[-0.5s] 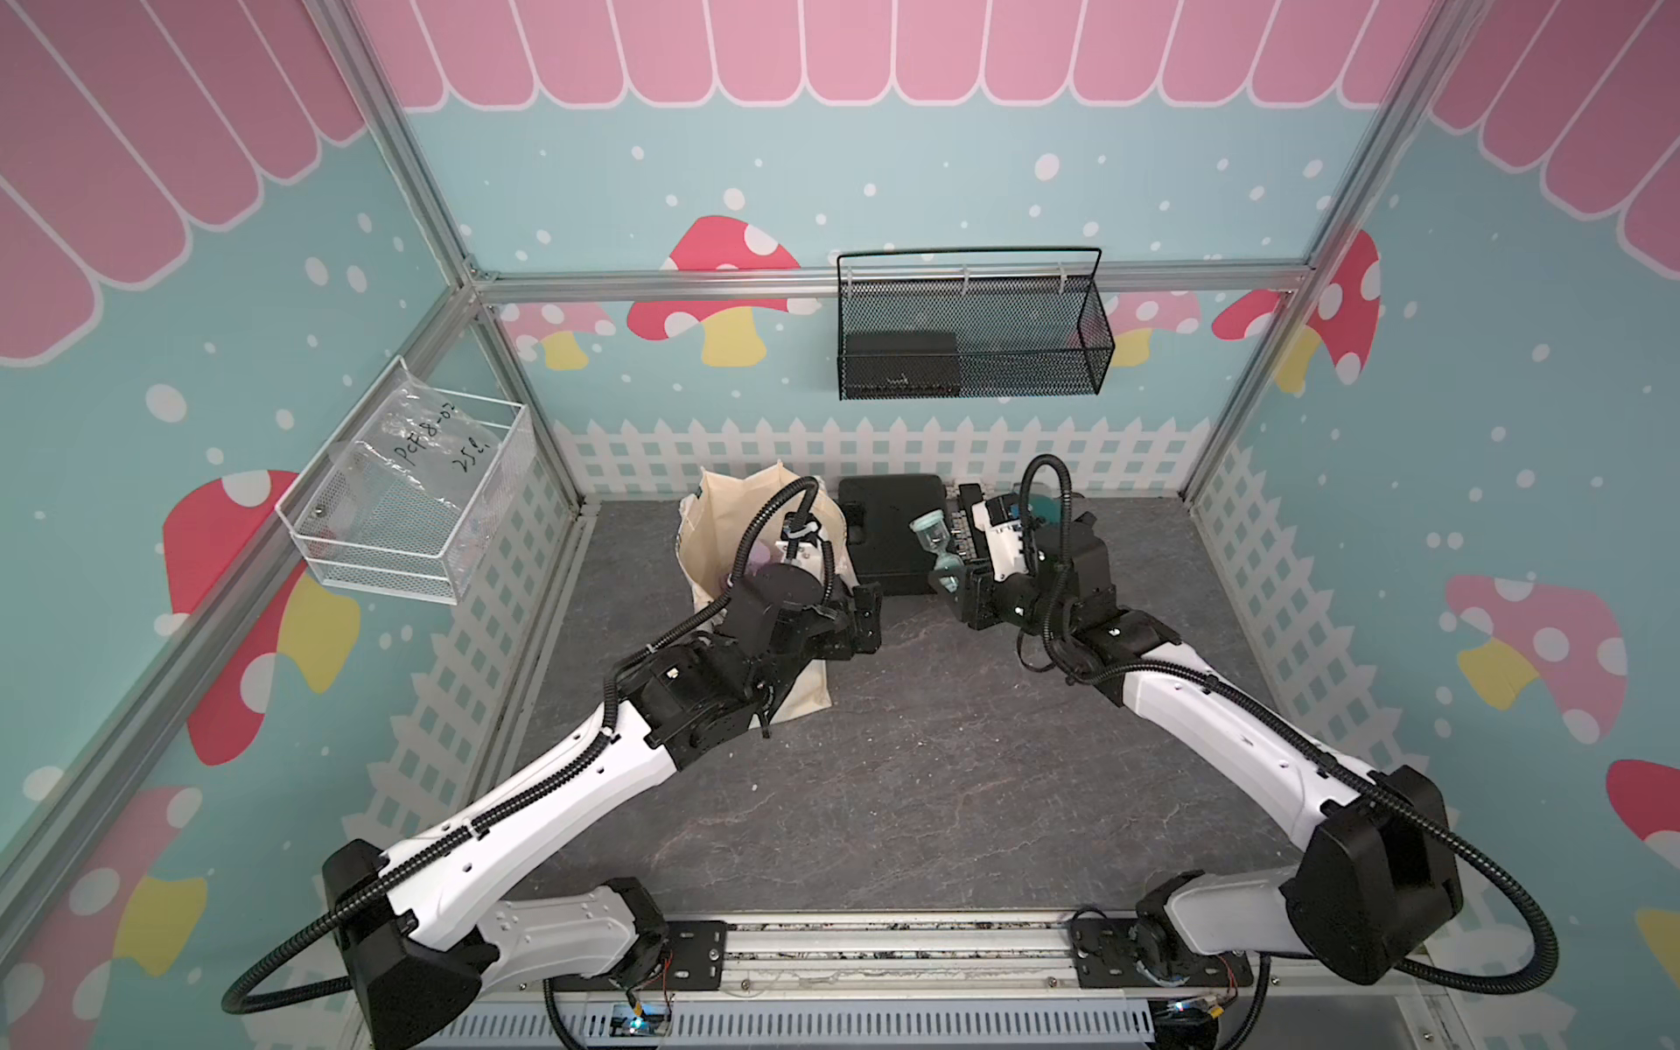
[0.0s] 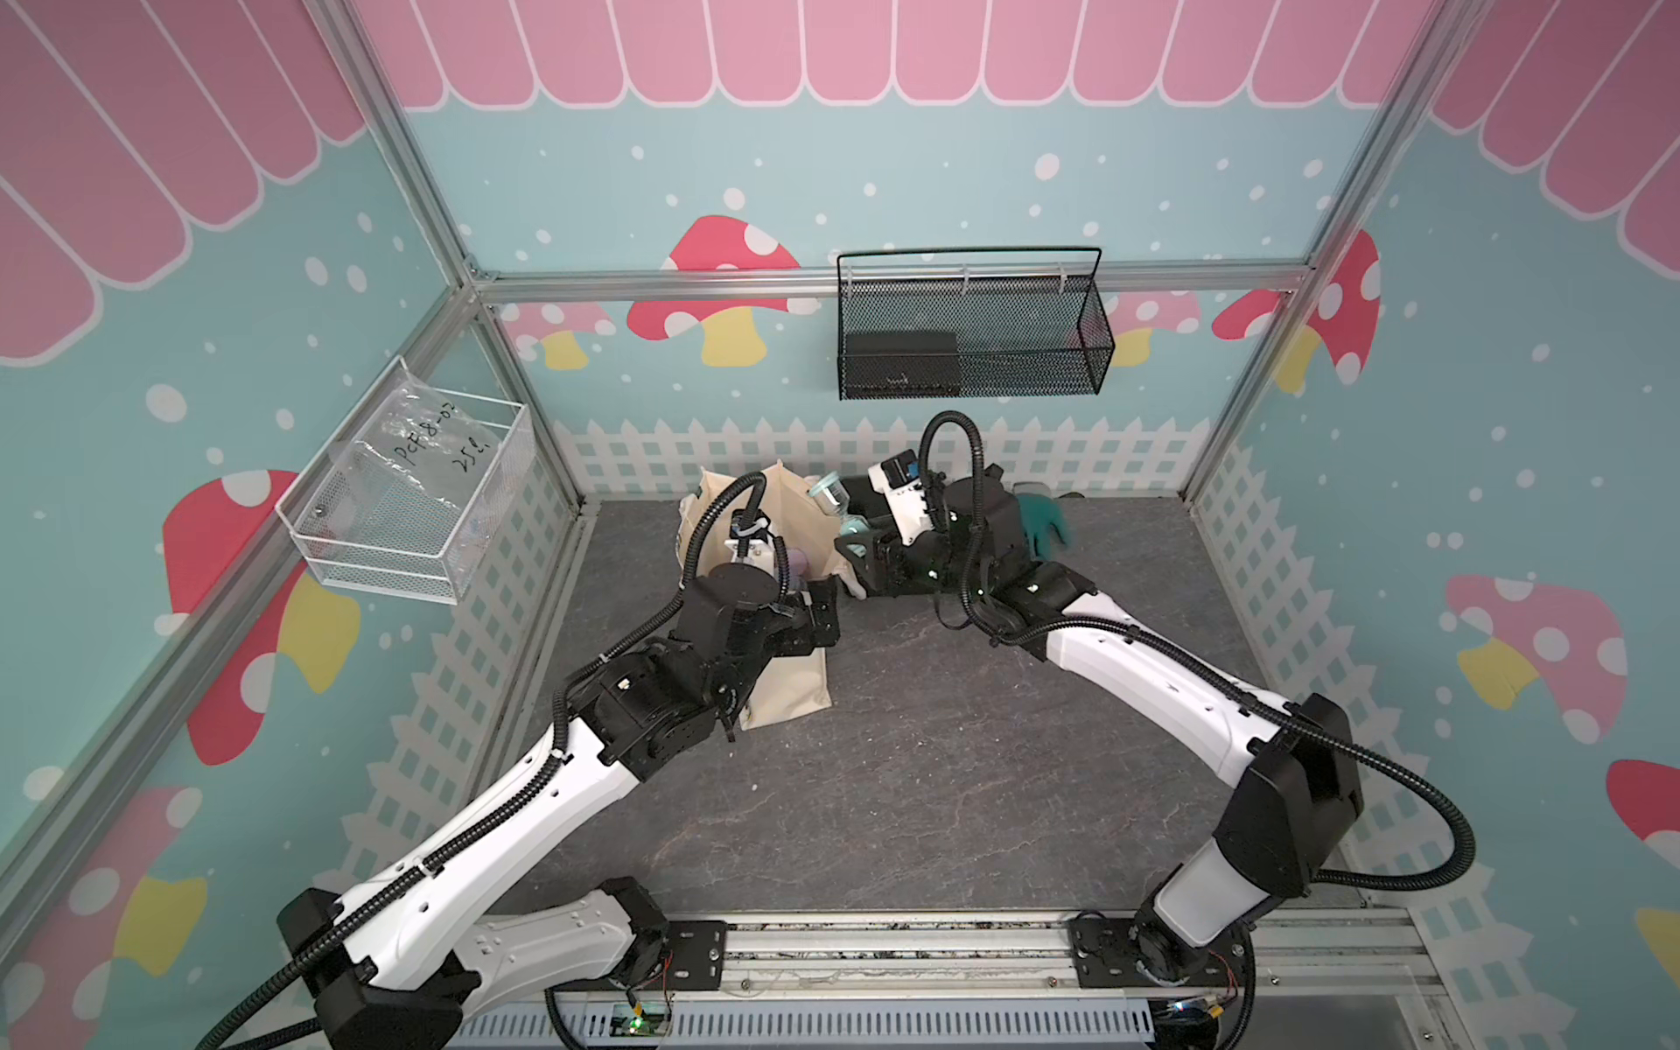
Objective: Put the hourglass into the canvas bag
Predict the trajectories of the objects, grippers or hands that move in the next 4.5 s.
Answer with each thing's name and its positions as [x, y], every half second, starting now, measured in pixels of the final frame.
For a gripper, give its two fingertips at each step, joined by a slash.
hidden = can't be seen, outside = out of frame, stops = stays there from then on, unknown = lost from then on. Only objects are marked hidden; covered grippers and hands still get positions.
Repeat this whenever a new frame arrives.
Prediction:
teal hourglass: [840, 514] [819, 523] [798, 532] [777, 541] hidden hidden hidden hidden hidden hidden
robot's left gripper: [757, 586]/[832, 583] [736, 606]/[810, 598] [734, 610]/[807, 600] [728, 610]/[801, 598] [723, 609]/[797, 597] [704, 580]/[779, 564] [595, 636]/[658, 592] [585, 682]/[642, 641] [621, 643]/[685, 626] [623, 632]/[687, 617]
robot's right gripper: [839, 541]/[863, 527] [776, 538]/[799, 519] [764, 552]/[787, 532] [765, 546]/[788, 526] [761, 546]/[790, 520] [771, 543]/[808, 512] [940, 516]/[1012, 500] [1090, 630]/[1163, 643] [1105, 628]/[1176, 637] [1091, 632]/[1162, 634]

